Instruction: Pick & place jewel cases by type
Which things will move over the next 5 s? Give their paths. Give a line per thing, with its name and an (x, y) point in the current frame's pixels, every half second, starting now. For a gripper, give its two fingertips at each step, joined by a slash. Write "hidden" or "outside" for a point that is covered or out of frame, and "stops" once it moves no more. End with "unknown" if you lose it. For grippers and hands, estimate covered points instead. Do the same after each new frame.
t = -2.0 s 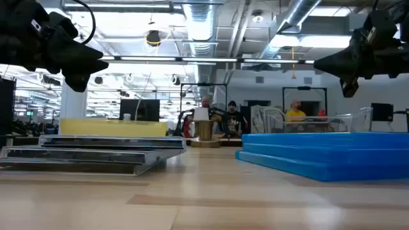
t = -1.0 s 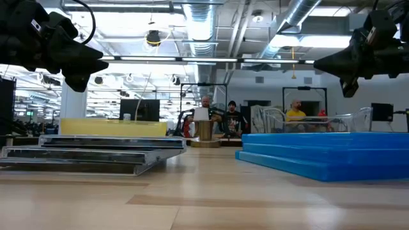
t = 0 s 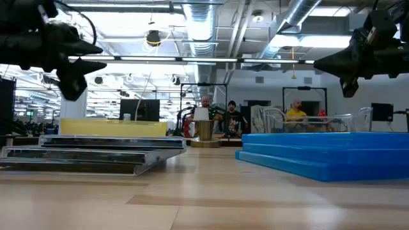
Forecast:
clear jewel case with black tray: (112, 142) (112, 142) (112, 142) (112, 142) (112, 142) (112, 142) (112, 142) (112, 142) (112, 142) (112, 142) (123, 142)
clear jewel case with black tray: (93, 154) (93, 154) (93, 154) (93, 154) (93, 154) (93, 154) (93, 154) (93, 154) (93, 154) (93, 154) (102, 154)
clear jewel case with black tray: (77, 165) (77, 165) (77, 165) (77, 165) (77, 165) (77, 165) (77, 165) (77, 165) (77, 165) (77, 165) (86, 165)
robot's left gripper: (105, 68)/(102, 55) (112, 73)/(113, 61) (115, 64)/(117, 52) (124, 76)/(133, 65) (115, 102)/(125, 92) (111, 101)/(120, 90) (95, 116)/(105, 105) (84, 130)/(95, 118) (63, 133)/(76, 120) (52, 135)/(65, 122) (36, 158)/(52, 144)
robot's right gripper: (313, 67)/(313, 67) (313, 67)/(313, 67) (313, 67)/(313, 67) (313, 53)/(313, 53) (314, 46)/(314, 46) (273, 58)/(273, 58) (228, 86)/(228, 86) (221, 122)/(221, 122) (224, 127)/(224, 127) (224, 127)/(224, 127) (224, 139)/(224, 139)

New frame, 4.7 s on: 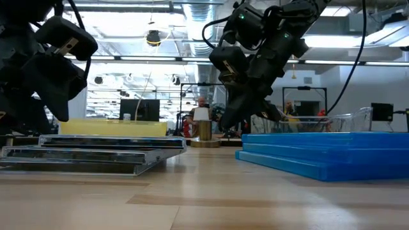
clear jewel case with black tray: (112, 142) (130, 142) (142, 142) (138, 142) (134, 141) (124, 141) (122, 142) (120, 142) (142, 143) (130, 121) (114, 107)
clear jewel case with black tray: (93, 154) (108, 154) (119, 155) (116, 154) (113, 154) (112, 155) (111, 155) (108, 155) (137, 156) (144, 152) (144, 151)
clear jewel case with black tray: (77, 165) (92, 166) (103, 166) (100, 167) (98, 167) (97, 167) (97, 167) (97, 167) (105, 168) (96, 167) (86, 166)
robot's left gripper: (45, 136)/(59, 123) (57, 154)/(72, 139) (75, 151)/(88, 137) (75, 155)/(88, 142) (68, 158)/(80, 144) (48, 154)/(60, 141) (64, 138)/(75, 124) (69, 141)/(80, 128) (73, 156)/(85, 142) (90, 145)/(100, 131) (116, 104)/(123, 88)
robot's right gripper: (224, 128)/(224, 128) (219, 134)/(219, 134) (221, 131)/(221, 131) (208, 146)/(208, 146) (190, 143)/(190, 143) (187, 141)/(187, 141) (188, 142)/(188, 142) (184, 143)/(184, 143) (183, 143)/(183, 143) (183, 143)/(183, 143) (171, 134)/(171, 134)

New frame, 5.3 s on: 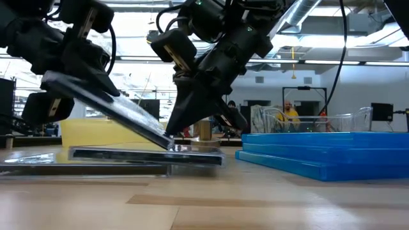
clear jewel case with black tray: (110, 111) (104, 114) (111, 109) (144, 56) (145, 5) (148, 7) (167, 6) (185, 1) hidden (208, 3) (185, 11)
clear jewel case with black tray: (146, 155) (137, 157) (139, 154) (149, 151) stops
robot's left gripper: (114, 103)/(116, 98) (107, 105)/(108, 104) (117, 94)/(118, 92) (141, 41)/(141, 39) outside outside (158, 1)/outside (183, 6)/(183, 5) outside outside outside
robot's right gripper: (170, 132)/(170, 132) (171, 124)/(171, 124) (230, 61)/(230, 61) (299, 57)/(299, 57) (328, 66)/(328, 66) (328, 60)/(328, 60) (322, 77)/(322, 77) (312, 83)/(312, 83) (309, 82)/(309, 82) stops

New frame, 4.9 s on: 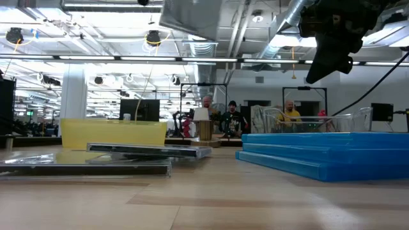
clear jewel case with black tray: (192, 8) (157, 25) (130, 71) (117, 84) (111, 91) (113, 99) (114, 105) (115, 109) (116, 111) (113, 118) hidden
robot's left gripper: outside (154, 12)/(155, 12) (136, 60)/(136, 60) (121, 78)/(121, 78) (120, 81)/(120, 81) (121, 90)/(121, 90) (121, 94)/(121, 94) (121, 95)/(121, 96) (120, 95)/(120, 96) (118, 97)/(118, 99) (117, 96)/(118, 99)
robot's right gripper: (309, 83)/(309, 83) (306, 83)/(306, 83) (302, 86)/(302, 86) stops

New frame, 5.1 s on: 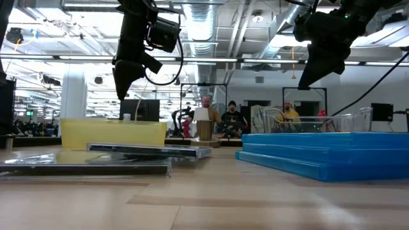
robot's left gripper: (117, 96)/(118, 99) (118, 96)/(119, 99) (129, 84)/(132, 87) (138, 57)/(144, 55) (150, 65)/(156, 60) (144, 70)/(151, 61) (136, 70)/(143, 56) (130, 60)/(136, 43) (119, 55)/(125, 35) (73, 70)/(85, 51) (58, 87)/(72, 70)
robot's right gripper: (301, 87)/(301, 87) (301, 87)/(301, 87) (301, 87)/(301, 87) (298, 86)/(298, 86) (298, 86)/(298, 86) (297, 85)/(297, 85) (295, 84)/(295, 84) (295, 83)/(295, 83) (289, 78)/(289, 78) (280, 76)/(280, 76) (260, 82)/(260, 82)

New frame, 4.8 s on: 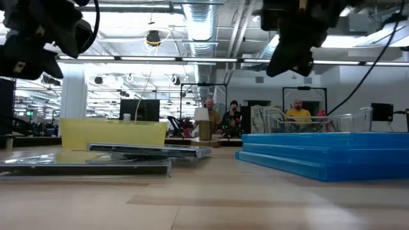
clear jewel case with black tray: (149, 151) (149, 151) (149, 151) (149, 151) (149, 151) (149, 151) (149, 151) (149, 151) (148, 144) (148, 132) (147, 126)
clear jewel case with black tray: (86, 166) (86, 166) (86, 166) (86, 166) (86, 166) (86, 166) (86, 166) (86, 166) (85, 166) (83, 167) (71, 167)
robot's left gripper: (61, 78)/(73, 59) (60, 91)/(73, 75) (54, 91)/(67, 74) (57, 98)/(68, 84) (71, 131)/(80, 123) (100, 145)/(111, 138) (116, 145)/(128, 135) (115, 153)/(131, 141) (135, 155)/(152, 135) (151, 133)/(165, 108) (140, 131)/(143, 126)
robot's right gripper: (269, 75)/(269, 75) (261, 86)/(261, 86) (258, 82)/(258, 82) (233, 92)/(233, 92) (220, 133)/(220, 133) (235, 150)/(235, 150) (222, 163)/(222, 163) (221, 163)/(221, 163) (218, 162)/(218, 162) (202, 157)/(202, 157) (201, 157)/(201, 157)

